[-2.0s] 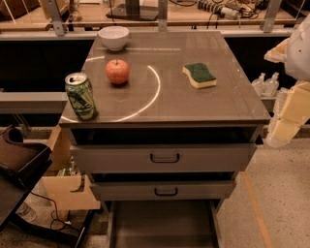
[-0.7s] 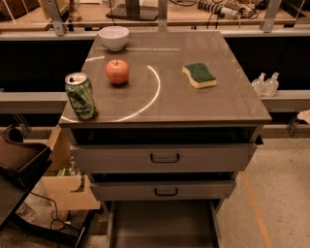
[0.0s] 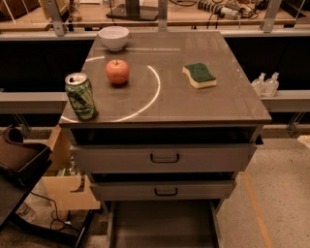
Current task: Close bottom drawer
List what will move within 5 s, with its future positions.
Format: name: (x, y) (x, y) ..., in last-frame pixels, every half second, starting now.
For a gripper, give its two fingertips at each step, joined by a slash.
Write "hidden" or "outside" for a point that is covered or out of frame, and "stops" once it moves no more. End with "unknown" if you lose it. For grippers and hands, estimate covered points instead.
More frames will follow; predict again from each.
robot gripper: (298, 139)/(308, 220) (280, 161)/(298, 241) (255, 192)/(275, 246) (236, 210)/(253, 246) (229, 214)/(243, 246) (219, 221)/(231, 246) (206, 230)/(216, 246) outside outside outside outside

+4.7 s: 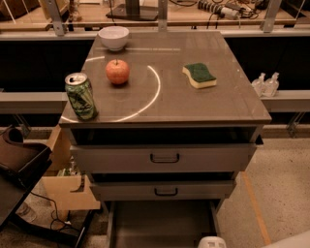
grey drawer with black handle: (164, 231) (164, 231) (164, 231) (164, 230) (164, 228) (164, 225) (163, 222) (163, 220) (163, 217) (163, 216) (163, 215)
robot gripper: outside outside outside outside outside outside outside (168, 243)/(170, 246) (168, 240)/(170, 246) (167, 237)/(169, 246) (166, 235)/(169, 246)

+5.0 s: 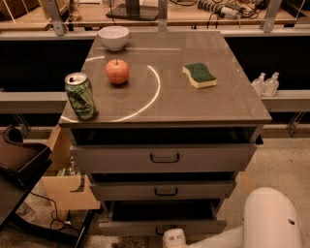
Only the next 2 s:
robot gripper: (166, 235)/(169, 246) (165, 232)/(167, 246) (164, 230)/(167, 246) stops

